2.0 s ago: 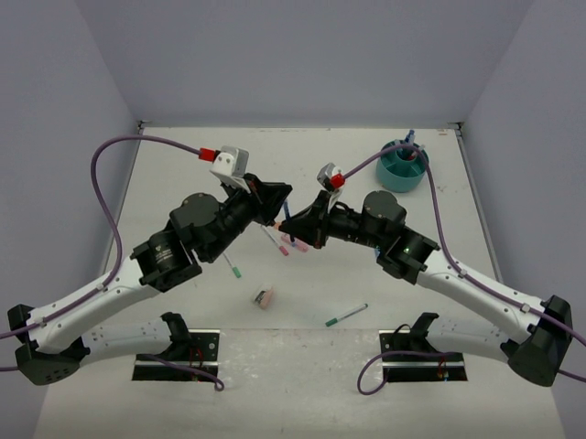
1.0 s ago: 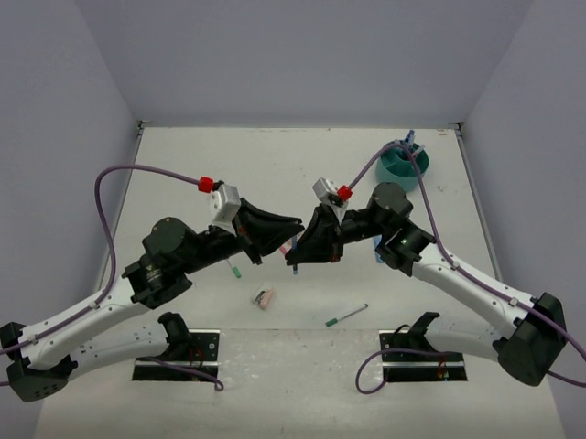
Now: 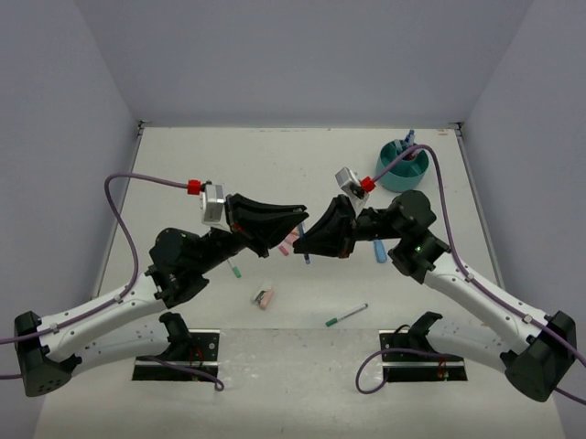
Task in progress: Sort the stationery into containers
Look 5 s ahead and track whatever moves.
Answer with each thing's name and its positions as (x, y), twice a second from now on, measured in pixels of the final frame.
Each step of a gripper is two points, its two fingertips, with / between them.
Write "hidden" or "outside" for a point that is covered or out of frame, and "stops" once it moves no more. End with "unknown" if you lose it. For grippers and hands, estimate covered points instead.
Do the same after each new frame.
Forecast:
blue pen: (302, 238) (337, 171) hidden (410, 140) hidden hidden (407, 146) stops
white marker with green cap: (229, 260) (229, 260) (229, 260) (229, 260) (229, 260) (229, 260) (229, 260) (229, 260) (232, 256) (236, 251) (239, 246)
robot's left gripper: (309, 213)/(310, 215) (234, 180)/(268, 180) (215, 220)/(251, 224) (209, 224)/(245, 227) (207, 225)/(243, 228) (213, 237)/(248, 234) (200, 236)/(234, 224) (210, 244)/(226, 236) (219, 255)/(229, 250) (224, 250)/(225, 250) (229, 233)/(230, 233)
robot's right gripper: (294, 245)/(293, 244) (329, 176)/(330, 176) (426, 135)/(427, 135) (415, 137)/(417, 137) (400, 139)/(416, 143) (358, 152)/(390, 152) (312, 229)/(328, 223) (306, 229)/(322, 224) (312, 231)/(328, 226) (310, 235)/(325, 230) (258, 274)/(271, 264)

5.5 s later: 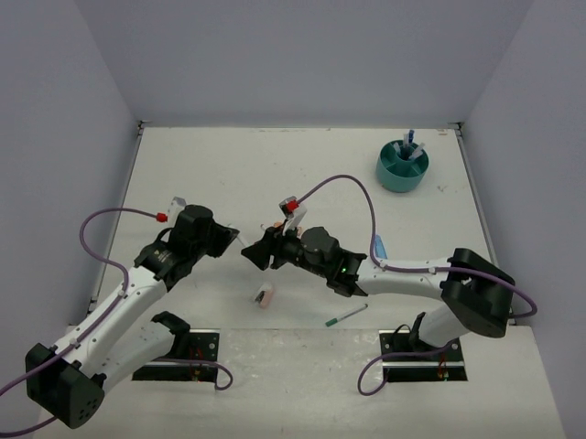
white marker with green cap: (243, 241) (243, 241) (258, 232) (291, 207) hidden hidden hidden hidden hidden hidden (388, 167)
robot's left gripper: (236, 232)/(236, 232) (236, 231)/(236, 231) (237, 231)/(237, 230) (216, 210)/(241, 189) (202, 214)/(236, 209) (199, 228)/(232, 227) (199, 229)/(233, 228) (217, 235)/(247, 223) (258, 229)/(273, 220) (263, 239)/(270, 234) (258, 242)/(260, 241)
robot's right gripper: (242, 251)/(254, 245) (246, 252)/(255, 247) (249, 252)/(252, 251) (318, 205)/(321, 205) (386, 161)/(390, 162) (390, 162)/(393, 163) (380, 168)/(400, 172) (363, 175)/(385, 176) (365, 191)/(386, 192) (363, 190)/(383, 190) (325, 210)/(345, 201)

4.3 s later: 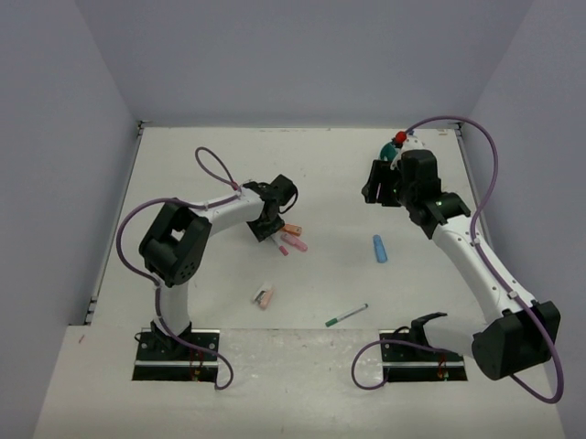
white marker with pink cap: (274, 240) (269, 245) (269, 238) (268, 234) (344, 190) hidden hidden hidden hidden (391, 167) (391, 167)
robot's left gripper: (262, 238)/(272, 232) (264, 238)/(266, 237) (254, 225)/(255, 224) (257, 220)/(258, 219) (239, 221)/(261, 197) (213, 206)/(244, 190) (207, 213)/(239, 200) (206, 218)/(239, 207) (210, 220)/(243, 210) (297, 268)/(324, 284) (340, 289)/(355, 308)
robot's right gripper: (364, 190)/(384, 191) (345, 199)/(370, 194) (282, 248)/(296, 241) (266, 241)/(271, 239) (296, 222)/(298, 221) (389, 159)/(391, 160) (386, 161)/(389, 162) (386, 168)/(388, 169) (376, 165)/(392, 169) (390, 172)/(417, 177) (396, 186)/(423, 190)

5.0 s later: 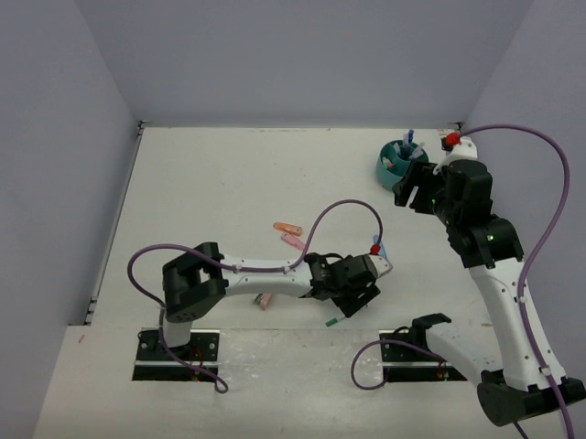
white marker with dark green cap: (347, 315) (347, 314) (332, 290) (306, 251) (297, 233) (299, 230) hidden hidden hidden (386, 157) (387, 163)
robot's left gripper: (340, 289)/(355, 308) (356, 303)/(361, 311) (355, 298)/(356, 300) (291, 223)/(292, 223) (288, 220)/(289, 218) (288, 221)/(289, 220) (291, 219)/(292, 217) (283, 227)/(300, 201) (243, 205)/(267, 189) (234, 218)/(262, 218) (232, 229)/(260, 231)
robot's right gripper: (396, 186)/(423, 190) (396, 186)/(424, 190) (395, 185)/(431, 189) (357, 203)/(381, 200) (306, 240)/(321, 232) (301, 236)/(311, 231) (303, 237)/(308, 234) (318, 228)/(320, 227) (384, 154)/(386, 154) (390, 155)/(393, 155) (389, 161)/(393, 161)

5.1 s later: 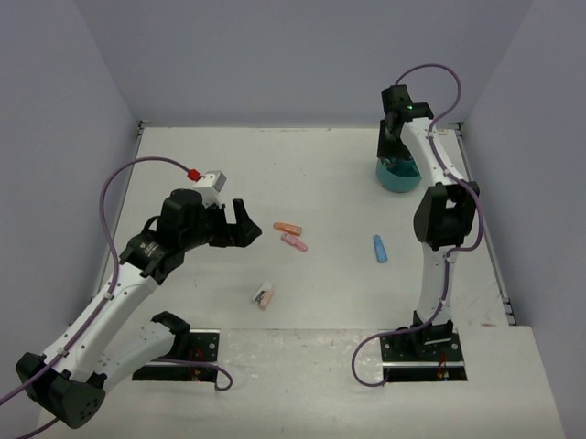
short blue highlighter: (379, 249) (379, 249) (379, 249) (379, 249) (380, 248) (380, 241) (389, 205) hidden (437, 151) (429, 153) (421, 162)
robot's left gripper: (231, 229)/(260, 231) (226, 233)/(255, 234) (218, 227)/(250, 226) (225, 226)/(255, 228) (226, 224)/(256, 229) (225, 221)/(254, 227) (221, 222)/(251, 228) (214, 222)/(245, 227) stops
robot's right gripper: (386, 161)/(396, 162) (381, 164)/(397, 165) (374, 235)/(392, 234) (374, 250)/(390, 250) (372, 249)/(385, 249) (376, 243)/(383, 243) (393, 186)/(400, 188) (428, 159)/(434, 162) (444, 140)/(449, 144) (429, 149)/(434, 153) (425, 154)/(432, 160)

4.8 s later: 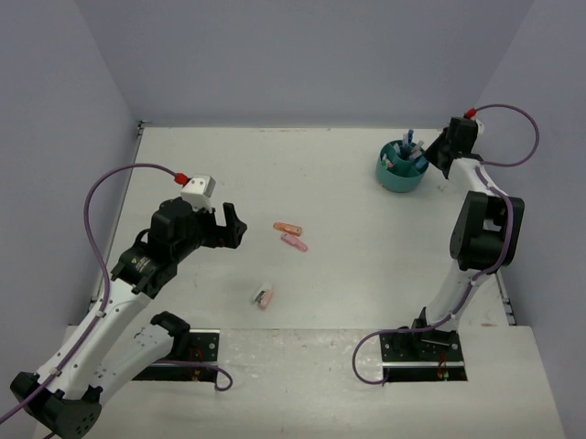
short orange highlighter: (287, 229) (287, 229) (287, 229) (287, 229) (290, 228) (291, 227) (369, 189) (431, 156) (428, 154) (421, 159) (417, 164)
robot's left gripper: (214, 220)/(245, 226) (212, 220)/(244, 225) (181, 218)/(216, 214) (184, 218)/(218, 215) stops
robot's right gripper: (427, 154)/(432, 158) (426, 151)/(435, 158) (333, 147)/(348, 143) (289, 212)/(299, 203) (283, 228)/(291, 218) (284, 226)/(287, 221) (321, 192)/(327, 189) (448, 138)/(453, 142) (434, 139)/(439, 143) (427, 145)/(435, 149) (417, 140)/(429, 146)

